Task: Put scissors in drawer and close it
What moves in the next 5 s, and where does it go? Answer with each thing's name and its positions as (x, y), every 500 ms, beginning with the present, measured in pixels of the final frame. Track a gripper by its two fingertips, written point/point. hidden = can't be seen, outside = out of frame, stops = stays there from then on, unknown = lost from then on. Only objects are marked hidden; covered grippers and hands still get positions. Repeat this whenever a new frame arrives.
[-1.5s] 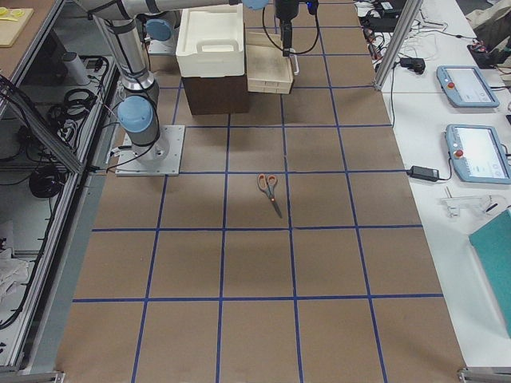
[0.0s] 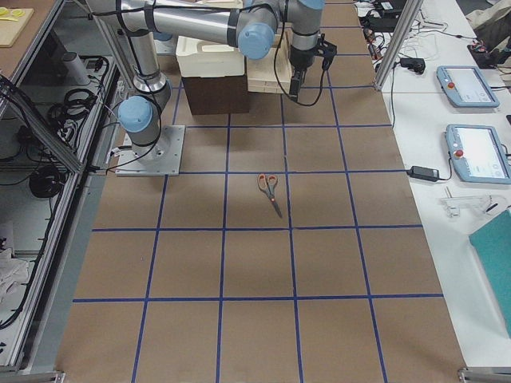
orange-handled scissors: (270, 192) (270, 192) (270, 192) (270, 192) (270, 192) (270, 192) (270, 192) (270, 192) (271, 193) (271, 193) (274, 178)
left gripper: (292, 101)/(295, 95) (280, 131)/(291, 126) (268, 161)/(287, 157) (265, 175)/(284, 172) (264, 185)/(281, 183) (264, 195)/(279, 193) (266, 196)/(277, 194) (268, 196)/(275, 195) (269, 197)/(275, 195) (270, 198)/(275, 196) (272, 182)/(278, 180)

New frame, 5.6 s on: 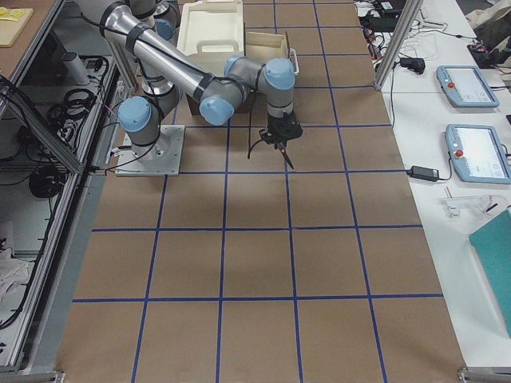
orange-handled scissors: (280, 146) (278, 112) (276, 77) (275, 59) (274, 55) (272, 52) (268, 56) (263, 59) (261, 61) stops
left gripper: (277, 148)/(283, 147) (275, 114)/(282, 112) (273, 80)/(280, 77) (272, 61)/(279, 59) (270, 58)/(277, 56) (269, 54)/(275, 53) (265, 58)/(271, 56) (261, 61)/(267, 59) (258, 62)/(266, 60) stops

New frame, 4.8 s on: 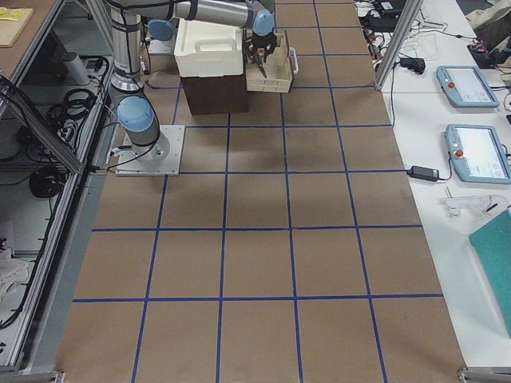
left gripper: (254, 62)/(265, 61) (261, 58)/(273, 53) (267, 53)/(281, 46) (273, 52)/(283, 44) (278, 53)/(279, 46) (279, 53)/(279, 48) stops
right gripper: outside outside outside outside outside (310, 44)/(310, 40) (306, 53)/(306, 49) (302, 66)/(302, 62) (301, 72)/(301, 68) stops

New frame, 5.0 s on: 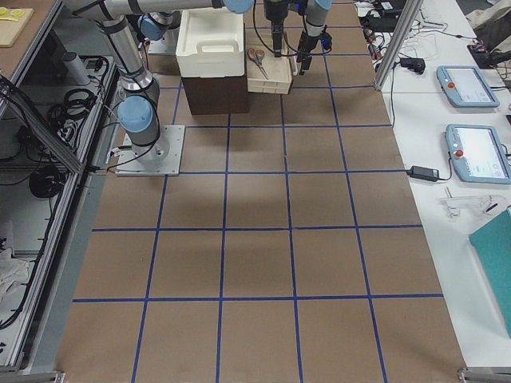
wooden drawer with white handle: (268, 62) (265, 62) (262, 62) (258, 61) (247, 61) (237, 61) (229, 61) stops
right gripper: (302, 74)/(302, 70) (298, 73)/(298, 69) (294, 72)/(294, 68) (289, 70)/(289, 66) (279, 68)/(279, 64) (270, 66)/(270, 62) (261, 65)/(261, 61) (263, 64)/(263, 60) (270, 63)/(270, 59) outside outside

